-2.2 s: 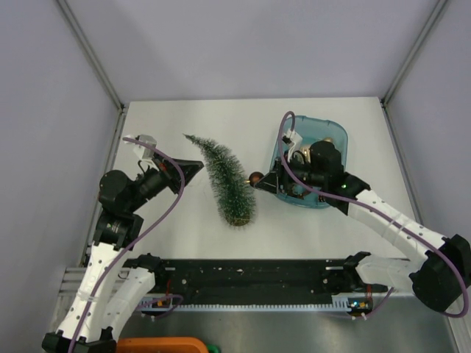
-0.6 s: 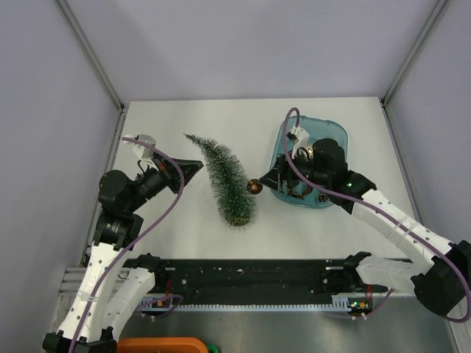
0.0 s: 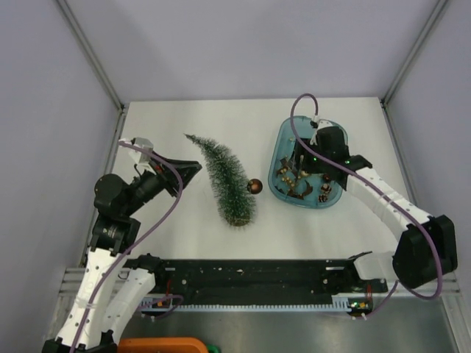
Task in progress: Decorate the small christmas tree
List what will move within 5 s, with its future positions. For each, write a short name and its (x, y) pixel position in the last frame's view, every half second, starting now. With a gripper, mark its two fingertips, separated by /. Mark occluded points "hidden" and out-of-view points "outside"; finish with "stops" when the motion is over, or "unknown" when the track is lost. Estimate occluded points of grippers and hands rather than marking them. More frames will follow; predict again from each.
small gold bauble: hidden hidden (327, 142) (327, 142) hidden (327, 142) (317, 142) (299, 142) (281, 142) (260, 146) (247, 144)
robot's left gripper: (198, 162)/(200, 164) (194, 161)/(201, 167) (186, 156)/(203, 169) (177, 150)/(198, 164) (173, 148)/(195, 162) (171, 147)/(194, 161) (171, 147)/(194, 161) (172, 148)/(194, 162) (175, 149)/(196, 164) (181, 151)/(199, 165) (182, 150)/(201, 164)
robot's right gripper: (289, 164)/(305, 165) (298, 172)/(316, 173) (299, 174)/(312, 175) (305, 170)/(308, 170) (301, 172)/(312, 172) (300, 173)/(311, 173) (300, 170)/(308, 171) (302, 158)/(310, 159) (278, 145)/(284, 144) (256, 152)/(258, 149) (245, 148)/(248, 145)

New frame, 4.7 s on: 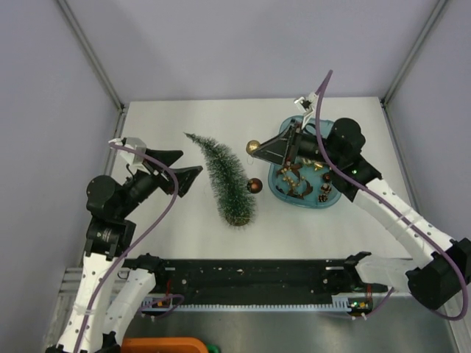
small gold bauble: (253, 148) (244, 142) (240, 140) (240, 140) (242, 141) (243, 141) (244, 141) (244, 140) (244, 138) stops
robot's left gripper: (183, 151)/(201, 165) (180, 149)/(200, 163) (169, 146)/(192, 154) (166, 143)/(188, 155) (174, 141)/(191, 147) (175, 132)/(189, 136) (161, 131)/(184, 139) (163, 137)/(177, 141) (155, 172)/(179, 181) (172, 175)/(182, 177) (165, 165)/(170, 165)
robot's right gripper: (252, 152)/(254, 149) (242, 147)/(245, 144) (237, 146)/(240, 143) (238, 146)/(242, 142) (239, 146)/(243, 143) (241, 146)/(245, 143) (241, 147)/(245, 143) (241, 145)/(245, 141) (242, 144)/(246, 139) stops

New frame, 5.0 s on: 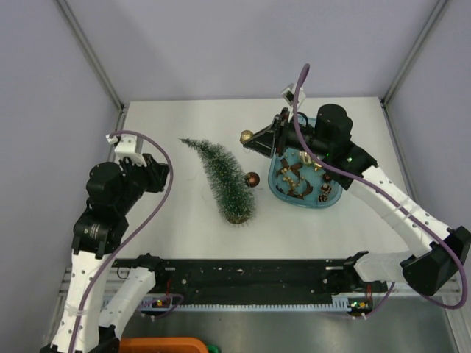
small gold bauble: (247, 138) (247, 137) (242, 139) (239, 148) (237, 147) (235, 145) (232, 140) (232, 139) (237, 150) (241, 156) (243, 158)
robot's left gripper: (165, 164)/(170, 165) (181, 148)/(184, 148) (191, 135)/(194, 135) (200, 131)/(203, 131) (207, 135)/(209, 135) (207, 136)/(209, 137) stops
robot's right gripper: (244, 143)/(248, 139) (244, 142)/(248, 138) (240, 148)/(243, 143) (237, 154)/(239, 150) (234, 155)/(237, 151) (233, 149)/(236, 145) (230, 145)/(232, 141) (230, 144)/(233, 140) (234, 158)/(238, 155) (241, 157)/(244, 153) (242, 163)/(245, 159)

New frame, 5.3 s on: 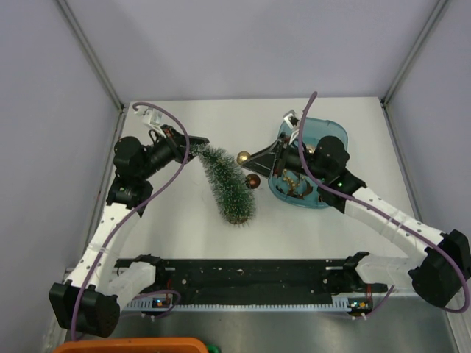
small gold bauble: (244, 158) (238, 152) (235, 150) (233, 148) (229, 146) (226, 149) (227, 146) (230, 148) (232, 150) (241, 163) (264, 199)
robot's right gripper: (242, 163)/(244, 159) (236, 157)/(238, 154) (234, 156)/(236, 153) (230, 153)/(233, 149) (227, 151)/(229, 148) (223, 154)/(226, 151) (224, 152)/(227, 148) (228, 155)/(231, 152) (230, 153)/(234, 149) (232, 157)/(235, 154) (232, 159)/(238, 153)

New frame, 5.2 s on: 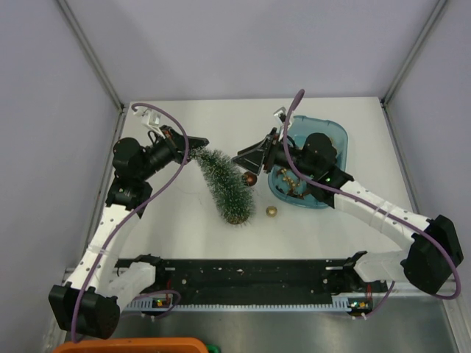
small gold bauble: (272, 211) (297, 228) (314, 225) (321, 222) (325, 223) stops
brown ribbon garland with gold beads: (293, 180) (293, 180) (293, 180) (293, 180) (293, 180) (294, 177) (291, 147) (288, 116) (256, 128) (227, 145) (217, 151)
robot's left gripper: (206, 139)/(207, 140) (204, 139)/(208, 140) (185, 142)/(203, 144) (170, 154)/(192, 152) (165, 161)/(188, 159) (154, 161)/(179, 158) (129, 163)/(158, 156) (111, 162)/(143, 155) (130, 149)/(163, 159) (133, 149)/(163, 155) (134, 159)/(160, 157)
robot's right gripper: (232, 159)/(238, 153) (247, 149)/(254, 147) (278, 150)/(288, 151) (286, 167)/(298, 168) (292, 179)/(302, 180) (300, 172)/(301, 172) (305, 138)/(306, 138) (299, 111)/(299, 111) (263, 122)/(263, 122) (234, 134)/(234, 134) (222, 138)/(222, 137)

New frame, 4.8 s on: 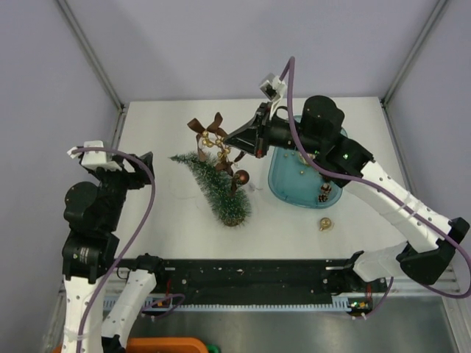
brown ribbon garland with gold beads: (218, 147) (217, 156) (218, 162) (224, 164) stops
robot's left gripper: (123, 153)/(150, 152) (155, 159)/(178, 157) (169, 153)/(189, 153) (167, 155)/(188, 154) (153, 166)/(178, 164) (140, 171)/(168, 168) (124, 158)/(157, 159) (132, 167)/(163, 168) (138, 172)/(167, 173) stops
robot's right gripper: (223, 140)/(224, 139) (218, 149)/(218, 148) (216, 157)/(221, 152) (223, 154)/(232, 146) (240, 149)/(252, 141) (260, 136)/(281, 129) (278, 139)/(304, 137) (308, 156)/(334, 161) (311, 172)/(334, 176) (321, 176)/(338, 180) (322, 176)/(334, 179)

